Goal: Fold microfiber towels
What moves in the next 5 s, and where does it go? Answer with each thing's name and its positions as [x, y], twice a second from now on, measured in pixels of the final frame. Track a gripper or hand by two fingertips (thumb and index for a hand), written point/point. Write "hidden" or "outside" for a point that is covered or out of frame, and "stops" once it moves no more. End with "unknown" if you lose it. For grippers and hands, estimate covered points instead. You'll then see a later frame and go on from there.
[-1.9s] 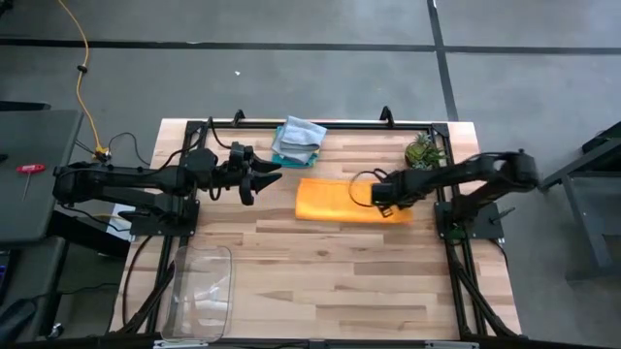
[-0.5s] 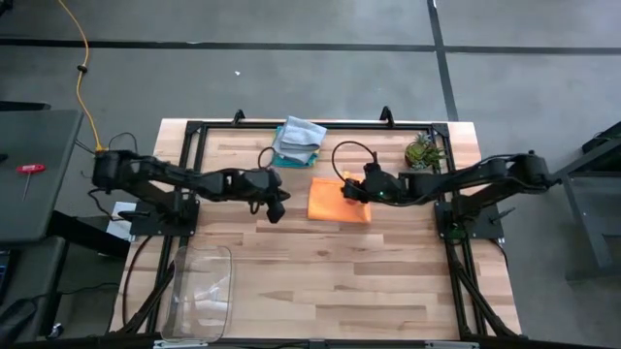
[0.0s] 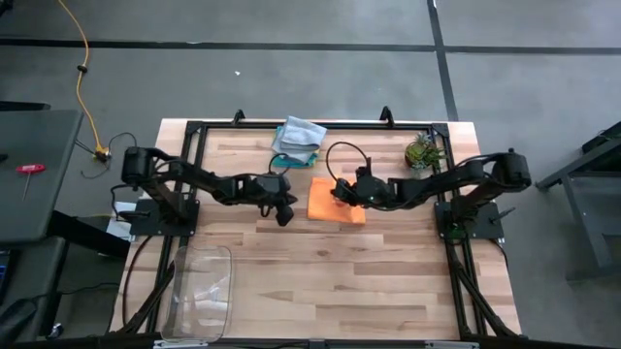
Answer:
orange microfiber towel: [337, 200] [336, 201] [335, 201] [335, 201] [335, 201] [335, 201] [330, 201] [311, 198] [295, 186] [294, 145] [298, 139]
human hand: outside outside outside outside outside outside outside outside outside [336, 344]/[330, 335] [342, 332]/[337, 316]
robot's left gripper: [297, 200]/[297, 200] [299, 203]/[299, 203] [299, 202]/[299, 202] [287, 182]/[287, 182] [265, 152]/[265, 152] [261, 153]/[261, 153] [253, 147]/[253, 147] [226, 138]/[226, 138] [230, 141]/[230, 141] [231, 139]/[231, 139] [239, 138]/[239, 138]
robot's right gripper: [331, 192]/[331, 192] [331, 194]/[332, 195] [322, 182]/[327, 187] [347, 178]/[356, 180] [363, 195]/[374, 195] [352, 203]/[363, 203] [354, 204]/[354, 204] [330, 189]/[330, 189] [296, 176]/[296, 176] [305, 126]/[305, 126] [310, 123]/[310, 123]

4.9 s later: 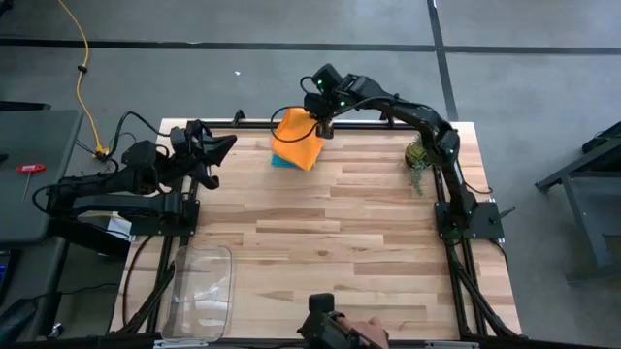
human hand: [343, 334]/[337, 318] [342, 326]/[337, 308] [338, 319]/[340, 302] outside outside outside outside outside outside outside outside
robot's left gripper: [237, 137]/[237, 137] [241, 138]/[241, 138] [241, 138]/[241, 138] [240, 139]/[240, 139] [235, 135]/[235, 135] [236, 136]/[236, 136] [238, 139]/[238, 139] [238, 144]/[238, 144] [258, 147]/[258, 147] [299, 143]/[299, 143] [309, 131]/[309, 131]
robot's right gripper: [311, 119]/[311, 119] [311, 118]/[311, 118] [308, 118]/[310, 112] [308, 121]/[314, 111] [303, 123]/[303, 123] [301, 130]/[301, 130] [299, 131]/[299, 131] [308, 133]/[308, 133] [316, 103]/[316, 103] [336, 122]/[336, 122] [350, 149]/[350, 149]

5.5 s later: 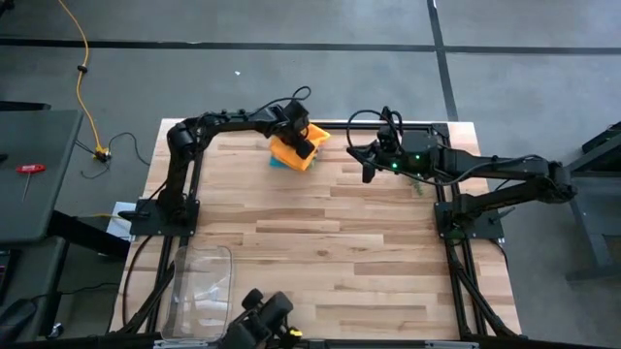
orange microfiber towel: [300, 144] [291, 169] [305, 210] [310, 218] [310, 218] [310, 218] [310, 218] [310, 218] [312, 220] [315, 223] [316, 223]
stack of folded blue and teal towels: [295, 146] [286, 171] [300, 209] [303, 217] [303, 217] [303, 217] [303, 217] [303, 217] [305, 219] [308, 222] [310, 224]
robot's left gripper: [301, 143]/[301, 143] [289, 168]/[289, 168] [312, 211]/[312, 211] [311, 206]/[311, 206] [287, 174]/[287, 174] [260, 197]/[262, 199] [266, 203]/[277, 209] [279, 203]/[290, 206] [285, 213]/[295, 215] [288, 216]/[298, 218] [288, 222]/[297, 223]
robot's right gripper: [347, 149]/[347, 149] [347, 150]/[347, 150] [347, 150]/[347, 150] [347, 150]/[347, 150] [347, 150]/[347, 150] [347, 150]/[347, 150] [347, 150]/[347, 150] [347, 150]/[347, 150] [346, 156]/[346, 156] [373, 222]/[373, 222] [340, 240]/[340, 240]

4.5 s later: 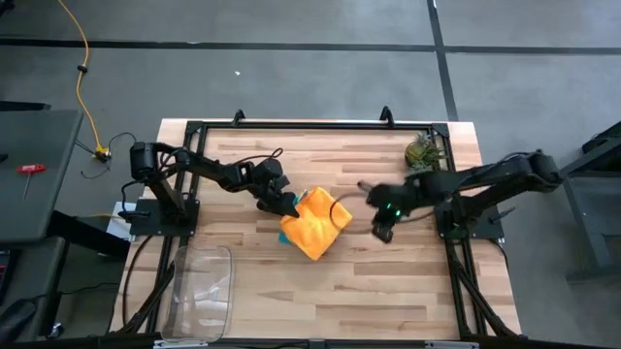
orange microfiber towel: [315, 223] [316, 223] [317, 224] [317, 223] [316, 223] [316, 223] [308, 193] [267, 214] [233, 231] [204, 263] [196, 278]
stack of folded blue and teal towels: [308, 222] [310, 224] [311, 227] [311, 226] [310, 226] [310, 224] [300, 193] [257, 213] [222, 230] [193, 260] [185, 274]
robot's left gripper: [288, 216]/[298, 218] [288, 222]/[297, 223] [296, 228]/[305, 230] [298, 230]/[308, 232] [303, 229]/[313, 230] [309, 223]/[311, 223] [299, 195]/[300, 195] [261, 213]/[262, 213] [221, 226]/[223, 227] [204, 260]/[205, 261] [172, 272]/[174, 274]
robot's right gripper: [373, 222]/[373, 222] [340, 240]/[340, 240] [334, 232]/[334, 232] [330, 233]/[330, 233] [329, 234]/[329, 234] [330, 234]/[330, 234] [353, 218]/[353, 218] [374, 209]/[374, 209] stops

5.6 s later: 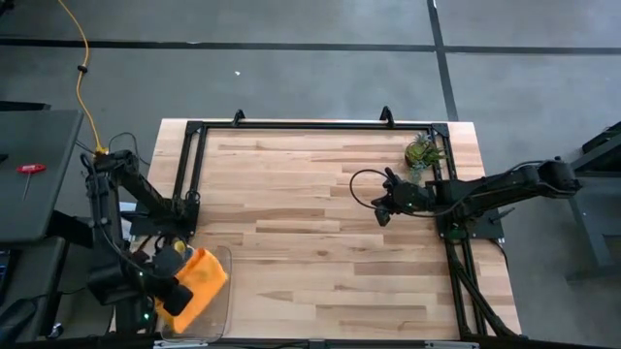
orange microfiber towel: [191, 289] [197, 291] [209, 295] [211, 299] [211, 301] [214, 299] [233, 289] [236, 285] [235, 282] [232, 279] [231, 276]
stack of folded blue and teal towels: [182, 284] [189, 287] [200, 292] [202, 296] [202, 298] [205, 296] [222, 287] [224, 283] [223, 281] stops
clear plastic container: [199, 293] [199, 293] [199, 293] [199, 293] [199, 293] [203, 291] [223, 284] stops
robot's left gripper: [174, 283]/[176, 285] [178, 282]/[180, 284] [201, 294]/[204, 296] [205, 298]/[208, 299] [200, 296]/[203, 297] [205, 295]/[207, 296] [227, 286]/[230, 288] [216, 282]/[220, 284] [210, 275]/[223, 283] [206, 269]/[221, 281] [200, 256]/[214, 269]

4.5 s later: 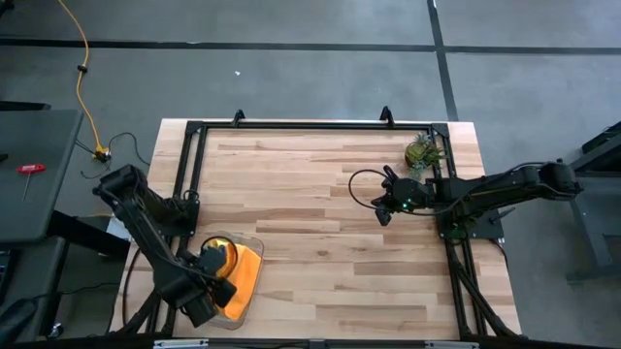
robot's left gripper: [206, 269]/[221, 281] [200, 256]/[214, 269] [205, 245]/[217, 259] [194, 258]/[194, 258] [200, 269]/[200, 269] [211, 283]/[211, 283] [205, 249]/[205, 249] [250, 187]/[250, 187] [252, 167]/[252, 167] [248, 182]/[248, 182] [246, 192]/[246, 192]
robot's right gripper: [371, 203]/[371, 203] [371, 202]/[371, 202] [371, 200]/[371, 200] [371, 200]/[371, 200] [372, 198]/[372, 198] [372, 198]/[372, 198] [370, 197]/[370, 197] [357, 194]/[357, 194] [354, 192]/[354, 192] [359, 189]/[359, 189] [361, 187]/[361, 187]

